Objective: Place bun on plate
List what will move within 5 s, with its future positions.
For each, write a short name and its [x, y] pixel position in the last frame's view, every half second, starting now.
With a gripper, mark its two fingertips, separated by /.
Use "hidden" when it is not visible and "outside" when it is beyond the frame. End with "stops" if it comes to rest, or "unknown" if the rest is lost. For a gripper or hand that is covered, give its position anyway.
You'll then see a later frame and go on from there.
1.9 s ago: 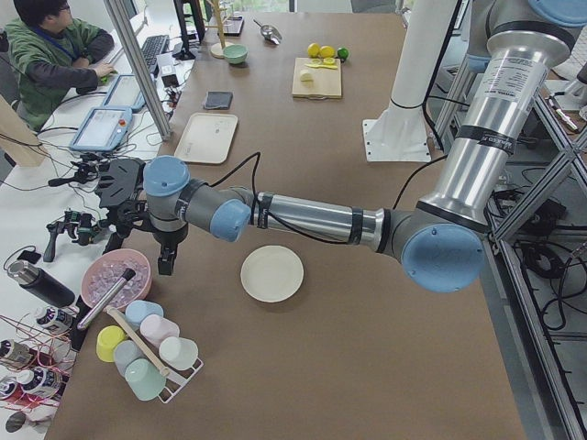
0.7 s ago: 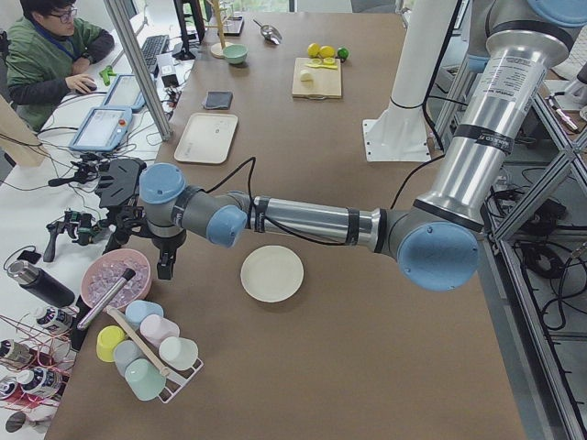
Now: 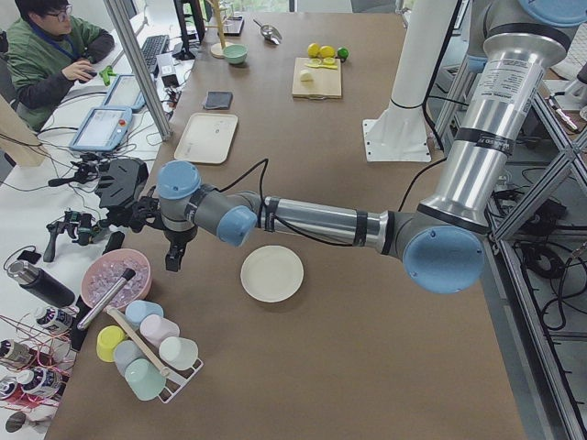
round cream plate: [271, 273] [271, 273] [271, 273] [272, 273] [273, 272] [273, 271] [262, 255] [245, 206] [247, 170] [266, 149] [285, 129]
robot's left gripper: [177, 268]/[188, 240] [213, 295]/[226, 268] [241, 307]/[256, 283] [246, 309]/[260, 289] [251, 303]/[264, 288] [257, 296]/[259, 294] [247, 277]/[248, 276] [225, 236]/[226, 235] [231, 177]/[232, 176] [259, 149]/[260, 148] [279, 143]/[279, 142]

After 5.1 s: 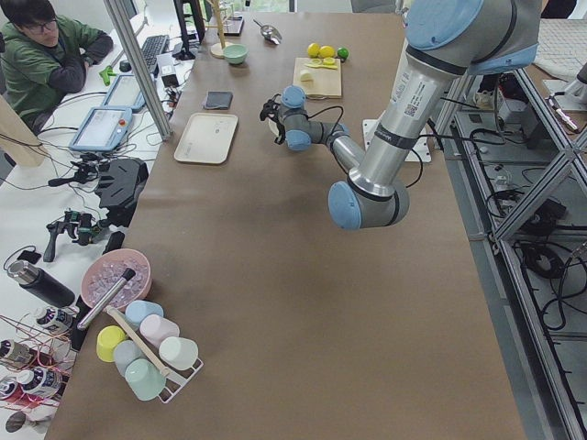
pale yellow bun: [305, 75] [305, 75] [305, 75] [305, 75] [305, 75] [305, 75] [305, 75] [304, 75] [301, 74] [298, 73] [294, 80]
robot's left gripper: [281, 143]/[282, 142] [281, 144]/[287, 134] [254, 146]/[264, 128] [225, 172]/[235, 150] [203, 213]/[217, 190] [197, 219]/[213, 196] [195, 218]/[213, 196] [196, 217]/[215, 194] [196, 219]/[215, 197] [199, 219]/[218, 197] [205, 218]/[223, 195]
robot's right gripper: [246, 5]/outside [246, 5]/outside [247, 9]/outside [251, 22]/[249, 13] [268, 40]/[264, 32] [290, 56]/[285, 48] [301, 70]/[294, 62] [303, 76]/[297, 68] [304, 80]/[301, 74] [301, 78]/[300, 77] [279, 70]/[279, 69]

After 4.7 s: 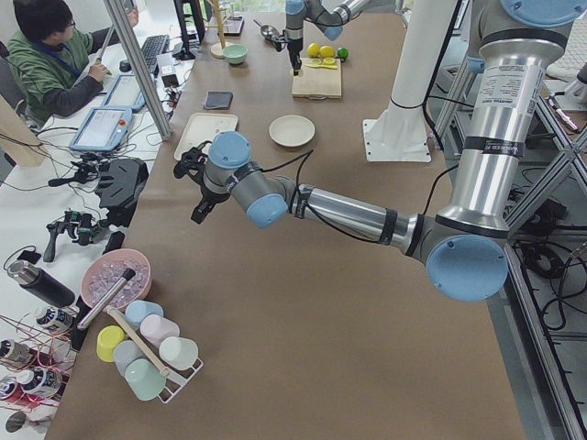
pale yellow bun: [297, 72] [292, 85] [288, 98] [287, 112] [289, 124] [287, 128] [285, 132] stops
robot's left gripper: [200, 219]/[219, 196] [211, 219]/[228, 196] [214, 224]/[231, 200] [211, 229]/[227, 205] [210, 233]/[226, 208] [209, 233]/[225, 208] [203, 230]/[219, 206] [200, 250]/[214, 224] [189, 284]/[197, 254] [186, 293]/[187, 261] [182, 294]/[182, 262]
robot's right gripper: [294, 75]/[293, 73] [273, 72]/[273, 71] [279, 96]/[278, 95] [282, 116]/[281, 115] [288, 124]/[284, 119] [289, 124]/[283, 115] [282, 116]/[276, 107] [259, 84]/[256, 77] [247, 51]/[245, 45] [250, 31]/[248, 24] [261, 21]/[260, 13]

